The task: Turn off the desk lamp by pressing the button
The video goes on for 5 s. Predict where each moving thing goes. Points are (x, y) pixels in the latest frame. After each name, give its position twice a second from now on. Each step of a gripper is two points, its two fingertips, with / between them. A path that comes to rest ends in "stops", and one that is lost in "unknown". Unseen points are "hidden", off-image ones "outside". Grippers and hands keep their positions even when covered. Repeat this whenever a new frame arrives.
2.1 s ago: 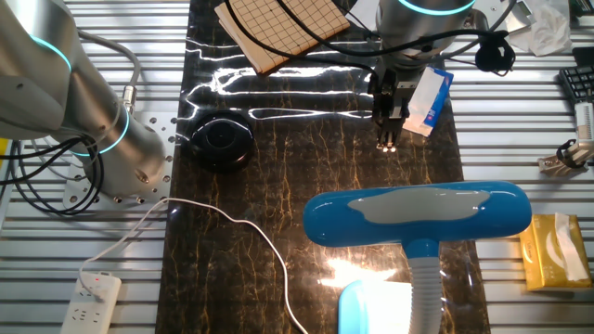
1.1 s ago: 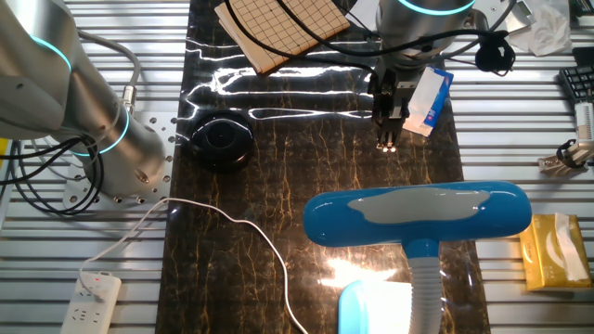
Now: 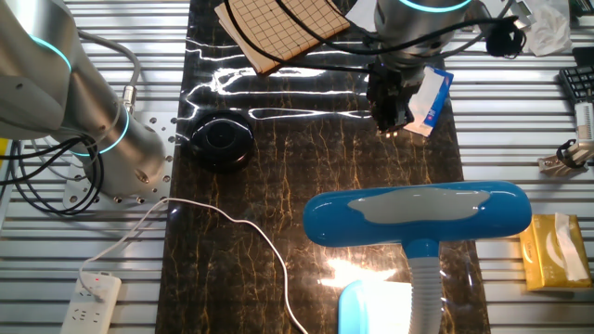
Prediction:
gripper: (375, 112)/(383, 134) (379, 123)/(379, 123) (378, 124)/(378, 124) (378, 126)/(378, 126) (376, 136)/(376, 136) (383, 164)/(383, 164) (391, 190)/(391, 190) (390, 204)/(390, 204) (397, 207)/(397, 207) stops

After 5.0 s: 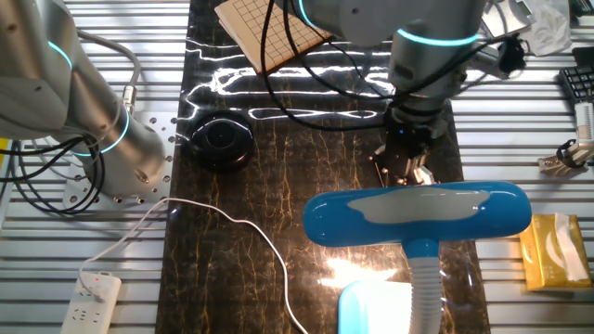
gripper: (395, 210)/(395, 210) (395, 211)/(395, 211) (395, 212)/(395, 212) (395, 212)/(395, 212) (396, 211)/(396, 211) (396, 212)/(396, 212) (395, 220)/(395, 220) (392, 235)/(392, 235) (393, 251)/(393, 251) (391, 262)/(391, 262) (389, 274)/(389, 274)

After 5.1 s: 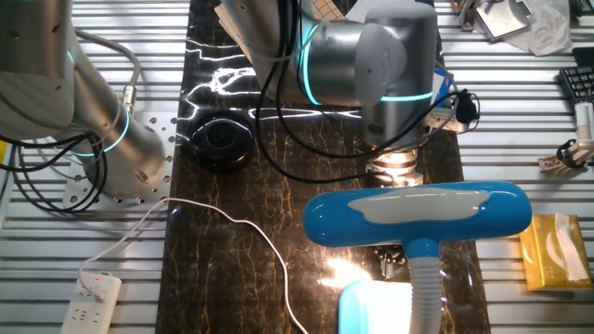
gripper: (389, 275)/(389, 275) (389, 284)/(389, 284) (391, 288)/(391, 288) (392, 290)/(392, 290) (392, 294)/(392, 294) (392, 296)/(392, 296) (391, 297)/(391, 297) (391, 297)/(391, 297) (394, 298)/(394, 298) (397, 293)/(397, 293) (397, 277)/(397, 277)

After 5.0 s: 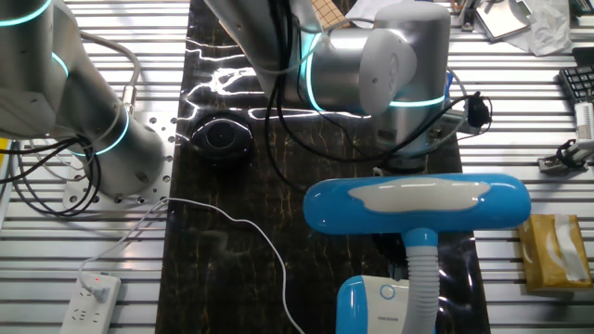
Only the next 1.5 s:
gripper: (397, 277)/(397, 277) (392, 273)/(392, 273) (385, 255)/(385, 255) (380, 230)/(380, 230)

